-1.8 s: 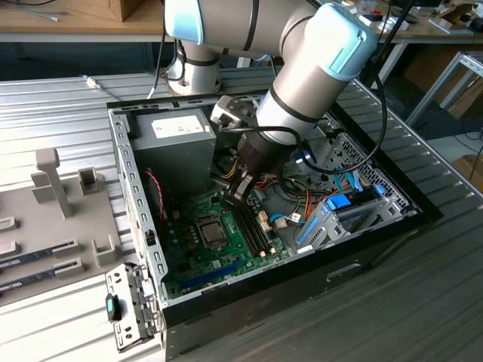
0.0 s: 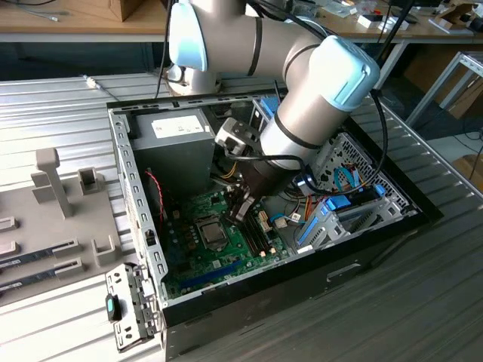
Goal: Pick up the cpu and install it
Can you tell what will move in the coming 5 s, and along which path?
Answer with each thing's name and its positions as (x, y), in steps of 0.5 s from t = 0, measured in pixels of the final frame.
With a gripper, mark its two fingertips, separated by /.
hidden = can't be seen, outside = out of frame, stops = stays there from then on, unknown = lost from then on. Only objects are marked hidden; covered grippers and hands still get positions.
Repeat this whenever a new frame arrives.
gripper: (227, 223)/(227, 223) (228, 228)/(227, 228) (228, 232)/(228, 233) (228, 235)/(228, 235) (231, 235)/(231, 236) (231, 232)/(231, 232) (229, 227)/(229, 227) (229, 228)/(229, 228) (230, 228)/(230, 228) (230, 225)/(230, 225) (232, 221)/(232, 221)

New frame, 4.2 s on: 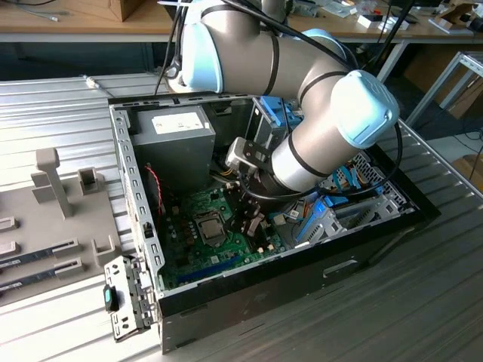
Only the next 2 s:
gripper: (230, 226)/(230, 227) (231, 223)/(231, 224) (233, 219)/(232, 219) (234, 213)/(234, 213) (234, 213)/(234, 213)

